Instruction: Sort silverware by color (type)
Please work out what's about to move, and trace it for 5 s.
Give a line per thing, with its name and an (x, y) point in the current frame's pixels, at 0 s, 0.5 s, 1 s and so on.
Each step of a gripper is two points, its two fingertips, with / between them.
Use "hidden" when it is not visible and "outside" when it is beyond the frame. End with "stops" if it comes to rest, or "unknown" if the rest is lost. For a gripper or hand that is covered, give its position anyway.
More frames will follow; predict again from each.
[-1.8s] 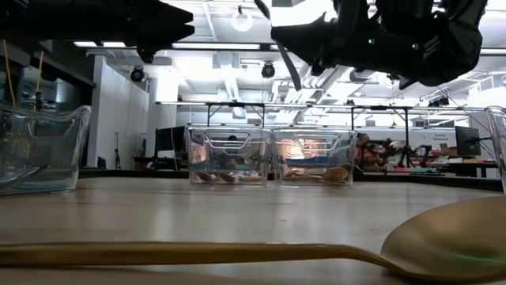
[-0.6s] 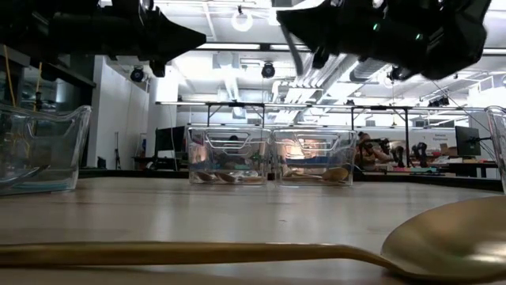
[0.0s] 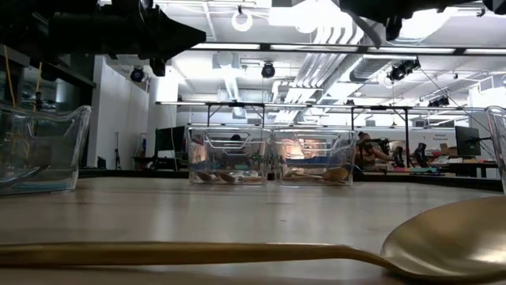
robot's left gripper: (207, 36)/(207, 36) (207, 37)/(207, 37) (207, 37)/(207, 37) (206, 36)/(206, 36) (206, 36)/(206, 36) (206, 36)/(206, 36) (206, 36)/(206, 36) (206, 36)/(206, 36) (206, 36)/(206, 36) (203, 16)/(203, 16) (204, 27)/(204, 27)
robot's right gripper: (339, 7)/(339, 7) (366, 32)/(366, 32) outside outside outside outside outside outside (408, 67)/(406, 79) (310, 15)/(306, 24) (296, 33)/(294, 41)

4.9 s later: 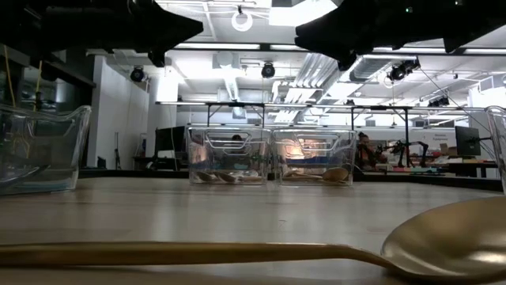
gold spoon: (300, 250) (300, 250) (300, 250) (300, 250) (300, 250) (300, 250) (300, 250) (315, 255) (368, 258) (349, 181) (331, 104)
robot's right gripper: (296, 33)/(295, 41) (295, 30)/(294, 38) (319, 43)/(319, 56) (436, 99)/(439, 119) (494, 159)/(503, 189) outside (483, 195)/(499, 229) (486, 205)/(492, 222) (483, 207)/(483, 207) (397, 114)/(397, 114) (378, 67)/(378, 67)

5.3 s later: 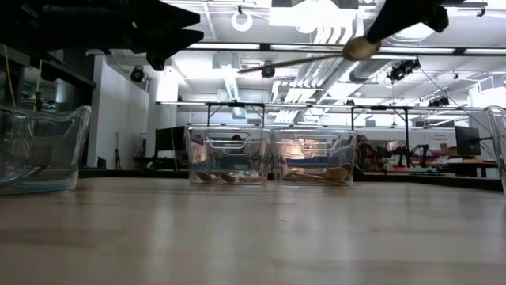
gold spoon: (319, 58) (314, 56) (308, 55) (302, 54) (288, 70) (284, 67) (283, 70) (284, 73) (281, 82) (258, 28) (274, 11)
robot's left gripper: (204, 35)/(201, 21) (204, 32)/(201, 16) (205, 35)/(202, 19) (242, 67)/(244, 50) (255, 79)/(256, 59) (253, 82)/(252, 59) (267, 103)/(269, 82) (265, 100)/(265, 98) (264, 104)/(264, 103) (256, 56)/(256, 55) (277, 31)/(277, 30)
robot's right gripper: (370, 42)/(370, 42) (362, 11)/(362, 11) (358, 7)/(358, 7) (343, 29)/(343, 29) (330, 41)/(330, 41) (324, 39)/(324, 39) (322, 38)/(322, 38) (322, 39)/(322, 39) (333, 30)/(335, 34) (372, 76)/(378, 85) (305, 13)/(308, 34)

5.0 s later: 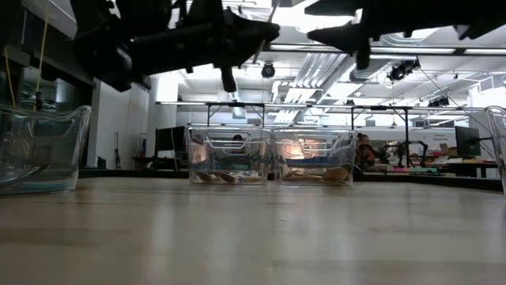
gold spoon: (274, 11) (283, 16) (282, 20) (282, 28) (330, 33) (342, 40) (323, 41) (306, 94) (304, 141) (307, 156) (307, 162)
robot's left gripper: (277, 31)/(277, 30) (292, 33)/(292, 33) (291, 35)/(291, 35) (291, 38)/(291, 31) (243, 50)/(243, 43) (199, 54)/(198, 48) (198, 50)/(197, 44) stops
robot's right gripper: (305, 13)/(308, 34) outside/(283, 21) (278, 11)/(278, 13) (278, 18)/(278, 18) (318, 29)/(318, 29) (334, 37)/(334, 37) (318, 36)/(318, 36) (296, 82)/(296, 82) (297, 150)/(297, 150) (301, 157)/(301, 157) (300, 157)/(302, 158)

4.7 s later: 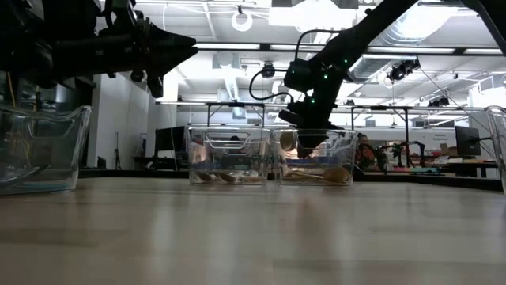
gold spoon: (307, 156) (307, 166) (307, 174) stops
robot's left gripper: (198, 49)/(197, 43) (198, 49)/(197, 43) (198, 48)/(197, 42) (198, 48)/(197, 42) (198, 48)/(197, 42) (198, 48)/(197, 42) (198, 48)/(197, 42) (198, 48)/(197, 42) (198, 49)/(197, 43) (191, 3)/outside outside
robot's right gripper: (300, 157)/(302, 158) (300, 157)/(302, 158) (300, 157)/(302, 158) (299, 157)/(302, 158) (294, 156)/(307, 158) (295, 157)/(308, 159) (292, 131)/(304, 136) (315, 34)/(322, 45) (327, 20)/(330, 35) outside outside

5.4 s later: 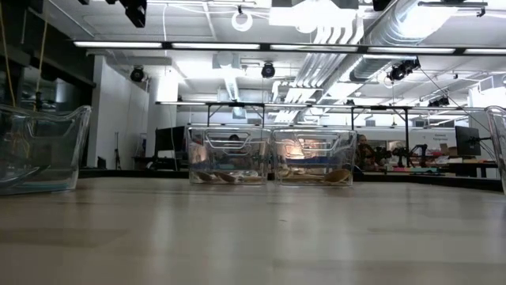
robot's left gripper: outside outside outside (177, 18)/(177, 18) (152, 41)/(152, 41) (136, 51)/(136, 51) (138, 62)/(138, 62) stops
robot's right gripper: outside outside outside outside outside outside (368, 13)/(368, 13) (386, 29)/(386, 29) (386, 66)/(386, 66) (389, 79)/(389, 79) (391, 91)/(391, 91)

